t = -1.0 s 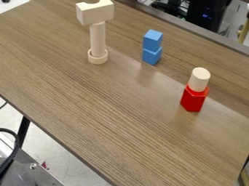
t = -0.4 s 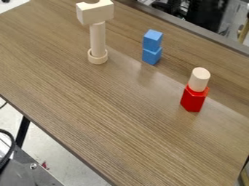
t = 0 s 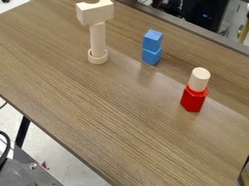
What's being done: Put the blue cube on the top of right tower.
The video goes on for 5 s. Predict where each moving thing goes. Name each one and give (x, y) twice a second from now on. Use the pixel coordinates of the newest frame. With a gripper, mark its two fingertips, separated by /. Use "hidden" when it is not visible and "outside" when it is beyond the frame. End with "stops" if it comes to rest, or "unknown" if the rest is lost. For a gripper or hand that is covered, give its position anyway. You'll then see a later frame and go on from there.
blue cube: (153, 40) (153, 40) (153, 41) (155, 42) (180, 21) (209, 24) (216, 65) (212, 83) (213, 64) (203, 54) (199, 58)
black robot gripper: outside (149, 24)/(173, 36) (145, 33)/(165, 45) (147, 36)/(163, 46) (172, 14)/(189, 24) (201, 17)/(220, 28) (207, 56)/(226, 70) (203, 74)/(221, 90) (205, 56)/(222, 71) (195, 47)/(211, 61) (191, 50)/(207, 64)

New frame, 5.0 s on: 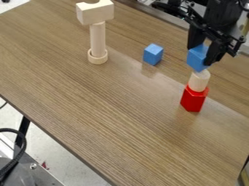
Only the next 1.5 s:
blue cube: (199, 58) (201, 60) (201, 62) (201, 64)
black robot gripper: (191, 50)/(207, 64) (192, 52)/(209, 67) (193, 54)/(209, 69) (193, 56)/(210, 71)

